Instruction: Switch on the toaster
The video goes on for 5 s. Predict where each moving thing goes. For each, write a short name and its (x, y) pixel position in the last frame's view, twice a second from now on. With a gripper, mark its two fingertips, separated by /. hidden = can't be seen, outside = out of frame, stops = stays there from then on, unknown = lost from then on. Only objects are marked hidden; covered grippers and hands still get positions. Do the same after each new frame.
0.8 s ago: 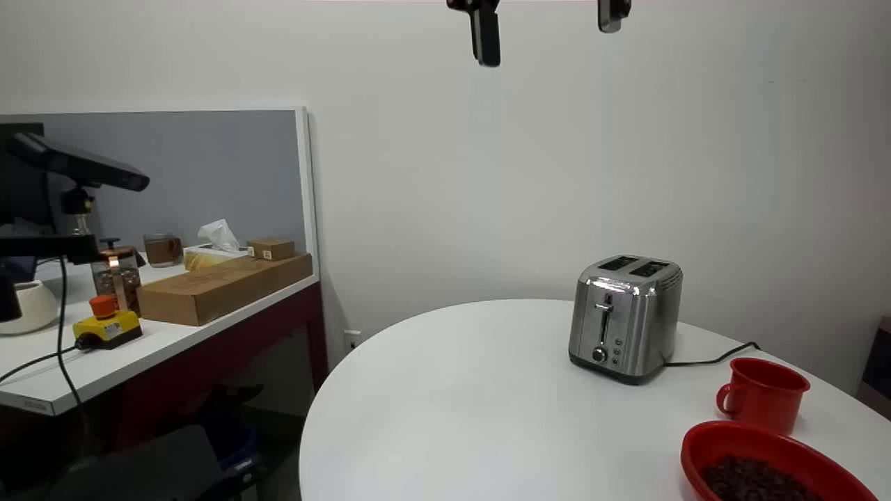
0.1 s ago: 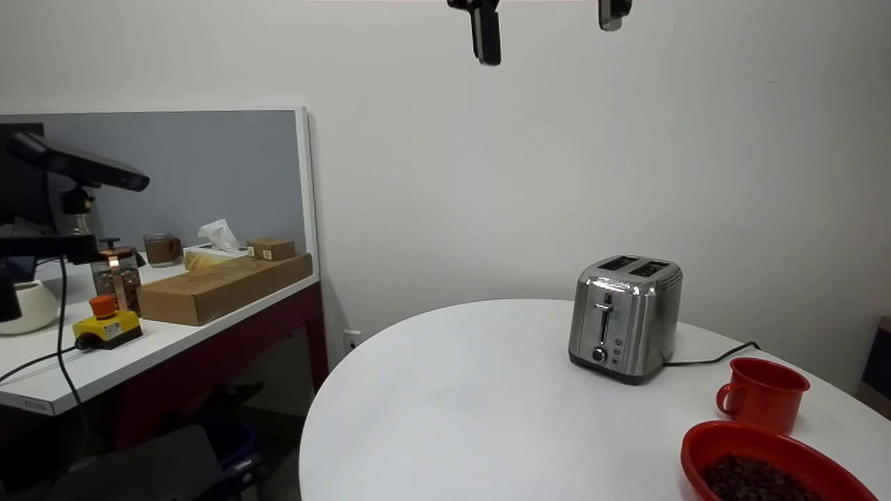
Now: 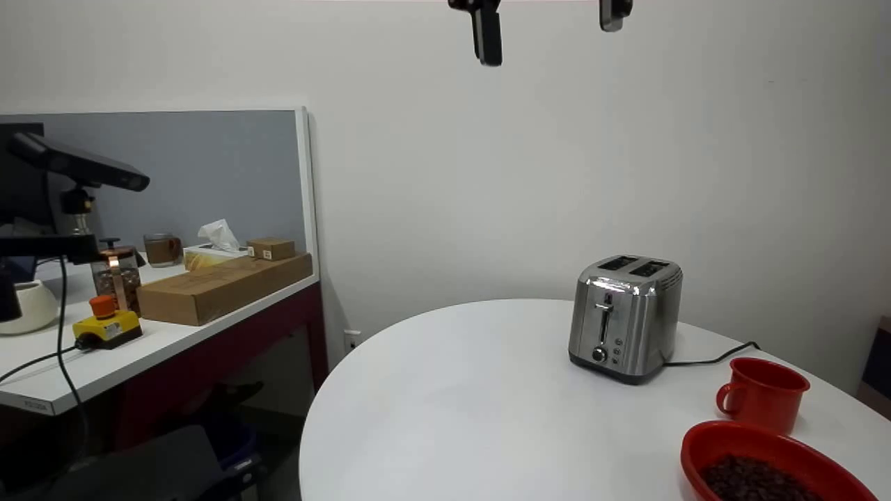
silver toaster lever: (603, 306) (603, 306) (603, 306) (603, 306) (603, 306) (603, 306) (603, 306) (603, 315) (602, 325) (601, 335) (600, 340)
gripper: (615, 31)/(502, 67) (672, 92)/(575, 129) (664, 200)/(597, 216) (662, 244)/(617, 251) (630, 262)/(620, 263) (606, 274)/(605, 274) (606, 293)/(605, 293) (607, 307)/(606, 307) (607, 325)/(606, 325) (610, 339)/(609, 339) (616, 339)/(606, 339)

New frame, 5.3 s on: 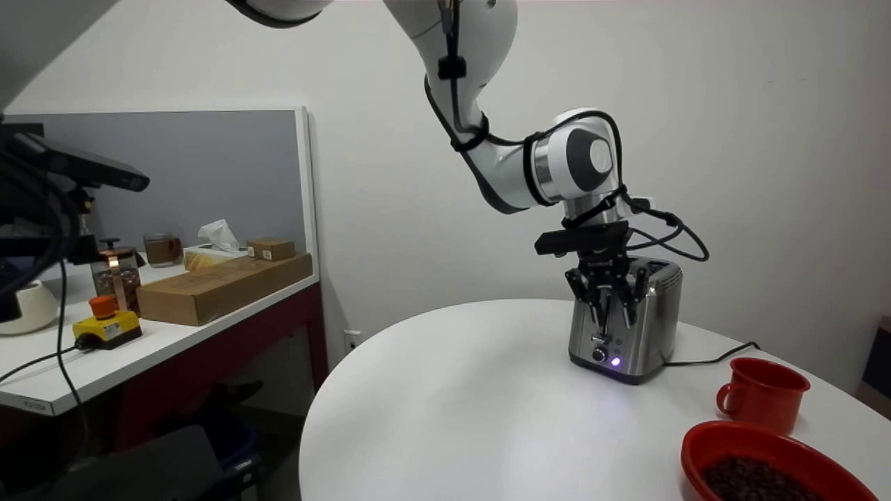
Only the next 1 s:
gripper: (629, 328)/(603, 326) (655, 277)/(594, 274) (586, 240)/(523, 230)

